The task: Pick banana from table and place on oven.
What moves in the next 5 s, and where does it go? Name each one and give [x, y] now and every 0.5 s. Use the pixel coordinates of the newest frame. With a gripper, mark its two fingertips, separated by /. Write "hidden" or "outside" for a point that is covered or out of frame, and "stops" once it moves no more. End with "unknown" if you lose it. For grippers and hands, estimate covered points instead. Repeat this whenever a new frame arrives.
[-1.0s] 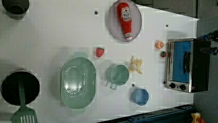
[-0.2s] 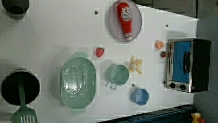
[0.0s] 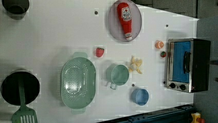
peeled toy banana: [135, 65] [135, 65] [135, 65] [135, 65] [135, 66] [136, 65] [154, 63] [185, 62] [208, 63] [213, 66] [212, 66]
black robot gripper: [208, 63]/[215, 81] [164, 62]/[174, 75] [150, 61]/[159, 72] [140, 61]/[148, 72] [132, 64]/[139, 72] [132, 64]/[137, 69] [152, 62]/[156, 67] [183, 61]/[188, 67] [206, 61]/[212, 68] [210, 65]/[216, 70] [209, 65]/[214, 70]

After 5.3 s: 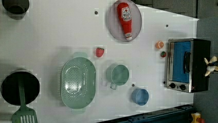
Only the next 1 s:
peeled toy banana: [212, 66] [205, 64] [203, 64]

